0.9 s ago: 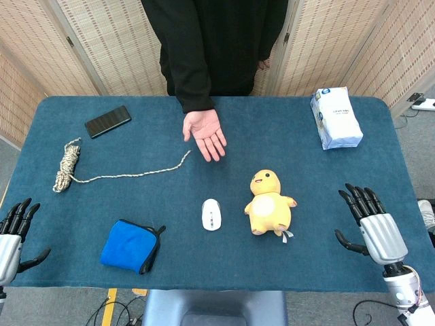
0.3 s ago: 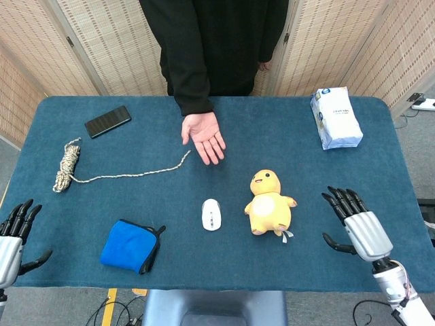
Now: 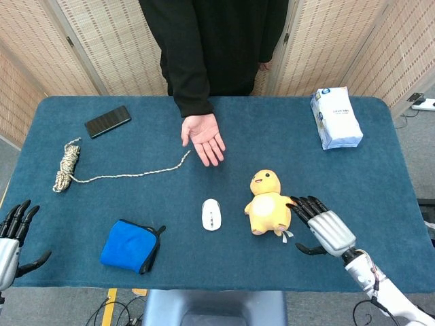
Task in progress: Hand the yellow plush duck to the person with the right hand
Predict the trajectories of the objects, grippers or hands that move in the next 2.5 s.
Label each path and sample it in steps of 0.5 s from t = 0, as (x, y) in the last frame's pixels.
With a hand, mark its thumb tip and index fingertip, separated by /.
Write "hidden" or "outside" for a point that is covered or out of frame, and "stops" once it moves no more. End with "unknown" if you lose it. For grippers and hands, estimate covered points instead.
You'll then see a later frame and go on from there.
yellow plush duck: (269, 204) (268, 203) (269, 196) (250, 166) (222, 140) (217, 138)
right robot hand: (296, 244)/(287, 204) (279, 230)/(269, 195) (280, 217)/(273, 186) (262, 192)/(256, 157) (233, 163)/(229, 128) (234, 170)/(229, 127)
person's outstretched hand: (184, 145)/(207, 166) (184, 147)/(206, 168) (187, 149)/(208, 169) (189, 151)/(212, 171) (193, 151)/(217, 171) (192, 147)/(213, 166)

